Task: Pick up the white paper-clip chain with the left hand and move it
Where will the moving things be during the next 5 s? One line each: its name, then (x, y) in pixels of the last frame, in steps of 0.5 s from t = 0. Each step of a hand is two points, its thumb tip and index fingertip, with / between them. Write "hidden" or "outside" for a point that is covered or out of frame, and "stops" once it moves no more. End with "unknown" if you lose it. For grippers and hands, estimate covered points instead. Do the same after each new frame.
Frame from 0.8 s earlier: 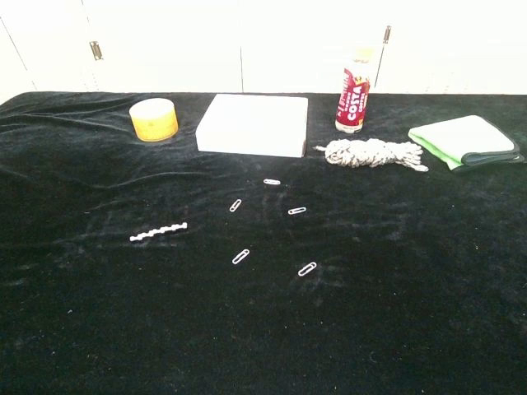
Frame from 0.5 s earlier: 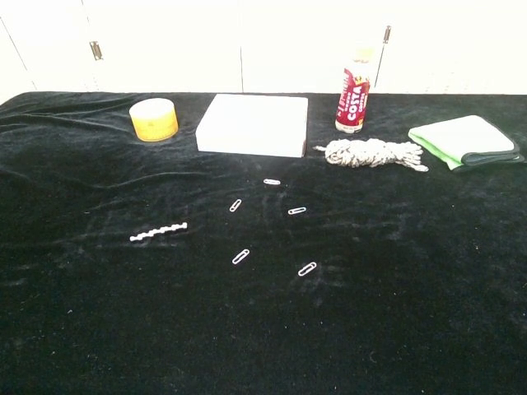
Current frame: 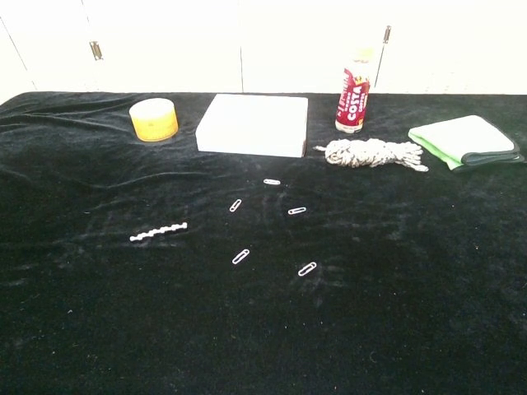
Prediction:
white beaded chain: (159, 232) (159, 232) (159, 232) (159, 232) (159, 232) (159, 232) (155, 230) (140, 223) (128, 209) (157, 229) (192, 244)
left robot hand: outside outside outside (142, 239)/(136, 216) (156, 243)/(150, 226) (157, 241)/(151, 230) (152, 237)/(145, 229) (137, 230)/(130, 223) (125, 216)/(118, 208) (155, 236)/(148, 227) (189, 251)/(183, 241)

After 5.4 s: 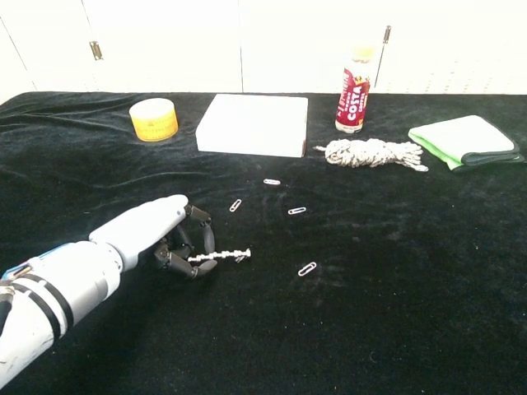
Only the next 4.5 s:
white beaded chain: (219, 256) (215, 235) (208, 200) (215, 193) (223, 200) (226, 203) (208, 190) (172, 175) (145, 189) (144, 220)
silver paper clip: (242, 256) (237, 234) (229, 199) (235, 193) (242, 200) (244, 204) (227, 190) (193, 174) (167, 186) (166, 211)
silver paper clip: (236, 206) (236, 206) (236, 206) (236, 206) (236, 206) (235, 206) (218, 193) (183, 178) (157, 190) (155, 212)
left robot hand: (216, 263)/(210, 253) (211, 242)/(205, 232) (205, 206)/(199, 198) (212, 199)/(206, 191) (219, 205)/(214, 198) (222, 209)/(217, 201) (205, 196)/(199, 187) (170, 181)/(162, 172) (139, 192)/(134, 169) (122, 207)/(125, 125)

